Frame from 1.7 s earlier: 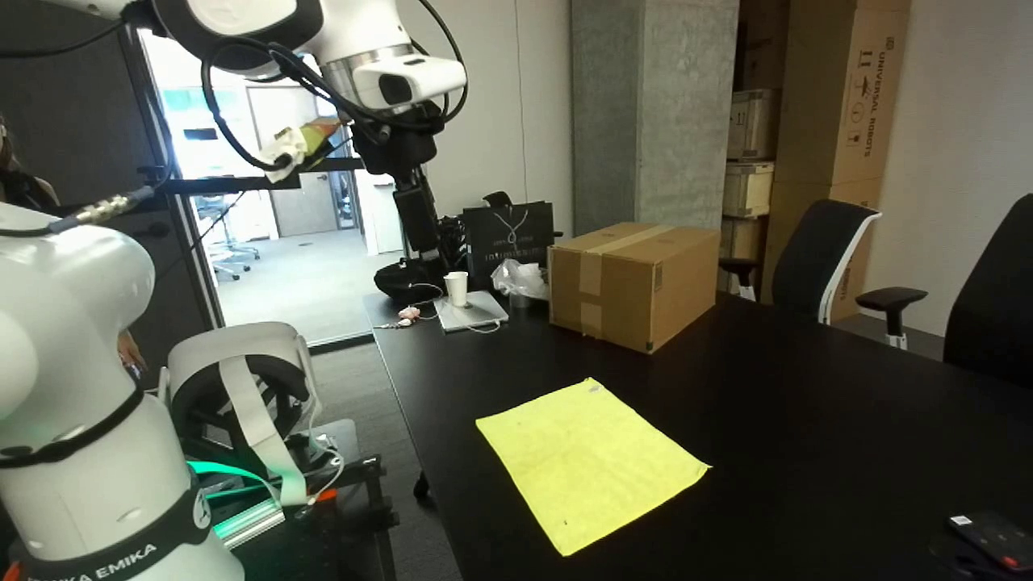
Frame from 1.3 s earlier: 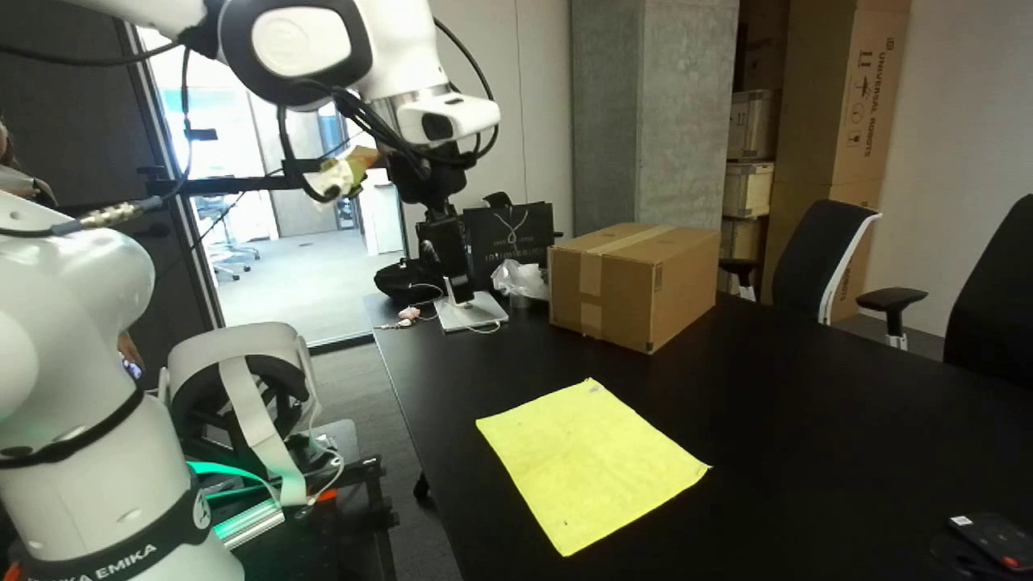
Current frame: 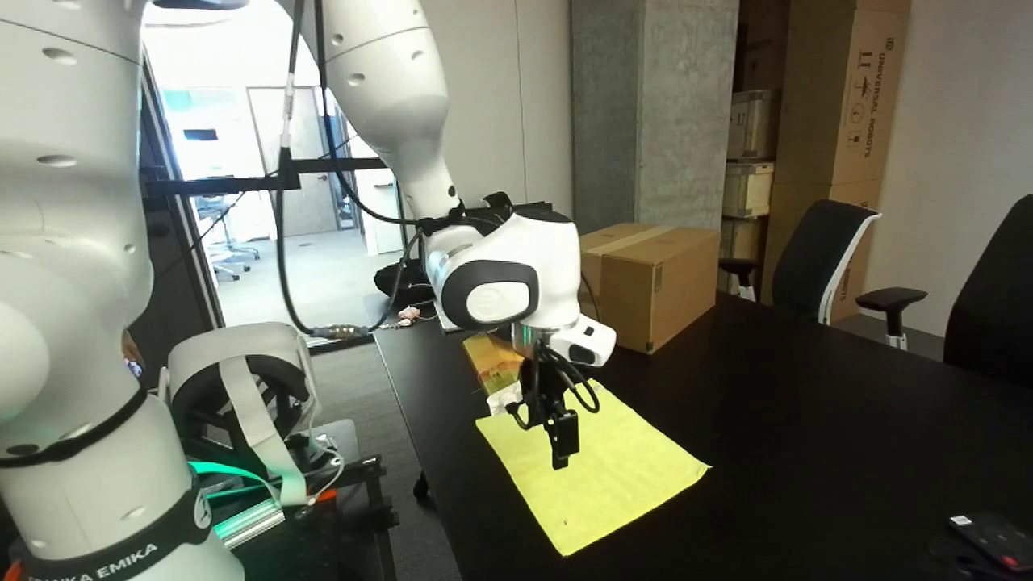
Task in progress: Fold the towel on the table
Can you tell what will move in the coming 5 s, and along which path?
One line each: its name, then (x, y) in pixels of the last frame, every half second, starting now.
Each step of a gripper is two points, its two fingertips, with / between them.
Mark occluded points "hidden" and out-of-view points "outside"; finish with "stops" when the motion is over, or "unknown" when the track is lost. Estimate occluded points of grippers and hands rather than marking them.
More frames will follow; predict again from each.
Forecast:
gripper: (560, 465)/(536, 426) (576, 508)/(549, 465) (562, 537)/(535, 491) (554, 533)/(525, 488) (560, 537)/(530, 493) (571, 538)/(540, 495) (571, 537)/(544, 499) (567, 528)/(551, 506) (560, 513)/(559, 511) (554, 514)/(552, 512) (558, 491)/(557, 490)

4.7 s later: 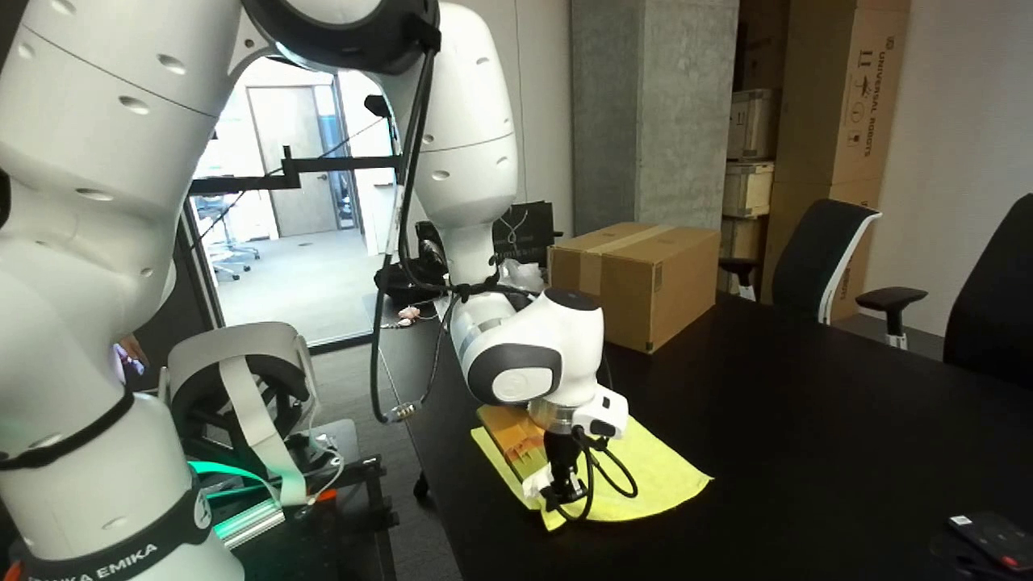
yellow towel: (589, 460) (596, 454) (603, 450) (608, 449) stops
gripper: (552, 507)/(551, 506) (568, 475)/(567, 473) (599, 436)/(598, 435) (640, 424)/(639, 423) (673, 425)/(670, 422) (687, 414)/(670, 391) (620, 428)/(599, 397) (559, 437)/(536, 409) (539, 446)/(510, 422) (550, 456)/(519, 433) (546, 459)/(516, 437)

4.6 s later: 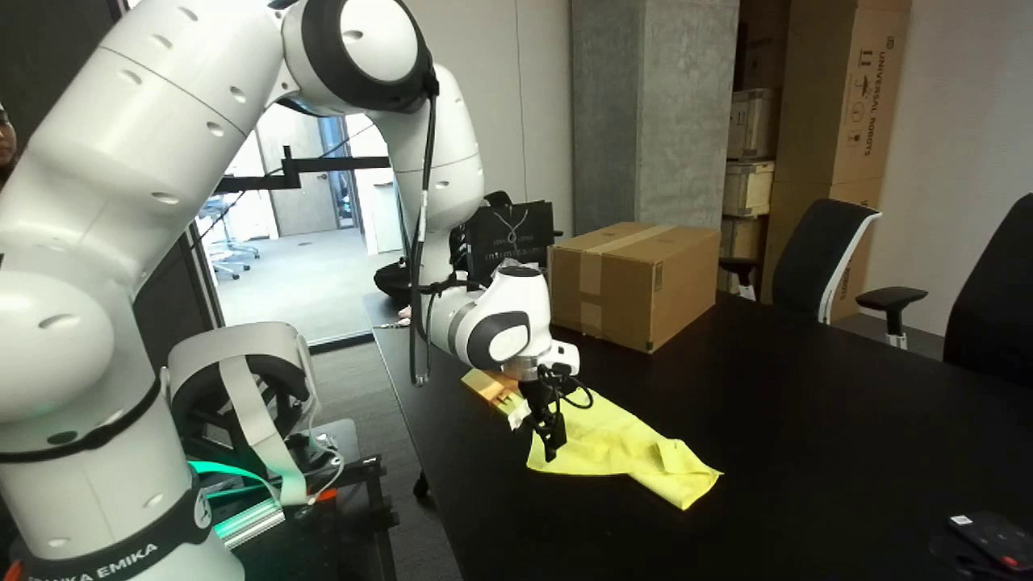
gripper: (550, 458)/(519, 435) (546, 458)/(515, 436) (556, 463)/(525, 442) (559, 470)/(529, 448) (560, 470)/(538, 452) (562, 465)/(557, 462) (573, 444)/(572, 443) (590, 402)/(589, 401) (600, 387)/(599, 387) (615, 383)/(599, 380) (650, 424)/(621, 407)

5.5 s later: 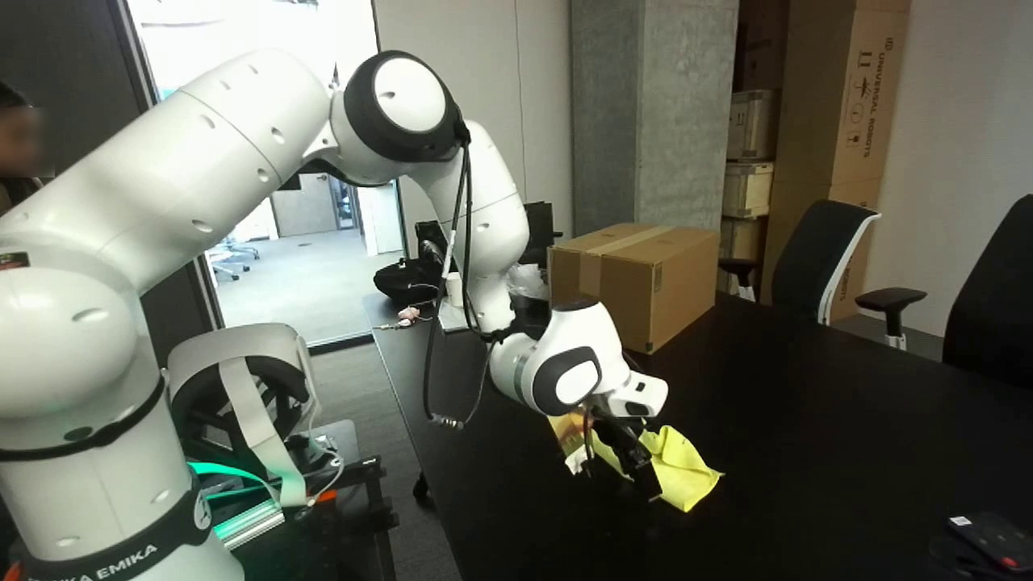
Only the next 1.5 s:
gripper: (654, 504)/(630, 472) (634, 533)/(618, 491) (584, 485)/(570, 445) (547, 423)/(535, 383)

